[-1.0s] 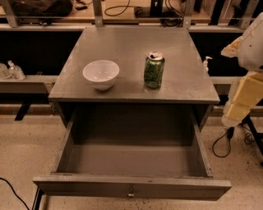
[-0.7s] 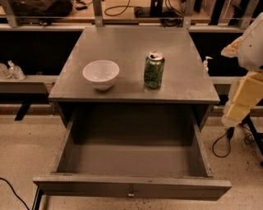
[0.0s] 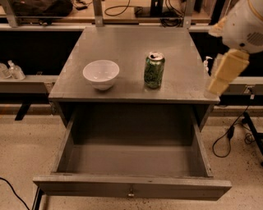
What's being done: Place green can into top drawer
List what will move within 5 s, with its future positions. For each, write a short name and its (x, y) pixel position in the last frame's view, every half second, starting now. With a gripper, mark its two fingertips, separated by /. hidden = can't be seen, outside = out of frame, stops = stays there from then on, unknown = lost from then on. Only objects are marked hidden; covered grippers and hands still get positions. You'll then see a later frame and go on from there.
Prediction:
green can: (154, 70) (154, 70) (154, 70) (154, 70) (154, 70) (154, 70) (152, 71) (148, 71) (138, 69) (150, 67) (201, 69)
robot gripper with yellow fingers: (210, 96)/(210, 32) (195, 76)/(204, 16) (177, 61)/(195, 10) (158, 67)/(176, 24) (146, 75)/(163, 39) (143, 75)/(157, 45) (141, 67)/(149, 52) (138, 66)/(144, 51) (129, 62)/(134, 49) (140, 60)/(142, 44) (190, 67)/(189, 46)

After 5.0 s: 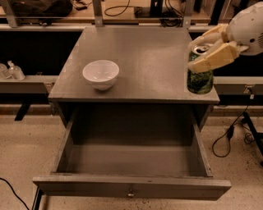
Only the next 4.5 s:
green can: (201, 69) (197, 68) (197, 93) (199, 132) (194, 152) (182, 145) (167, 142) (161, 149) (159, 151) (159, 151)
robot gripper with yellow fingers: (190, 67)/(189, 46) (186, 66)/(186, 45) (187, 92)/(186, 72) (191, 133)/(189, 114) (187, 155)/(184, 136) (176, 148)/(173, 130) (160, 144)/(159, 127) (154, 151)/(153, 134) (152, 153)/(151, 137) (150, 154)/(150, 134)

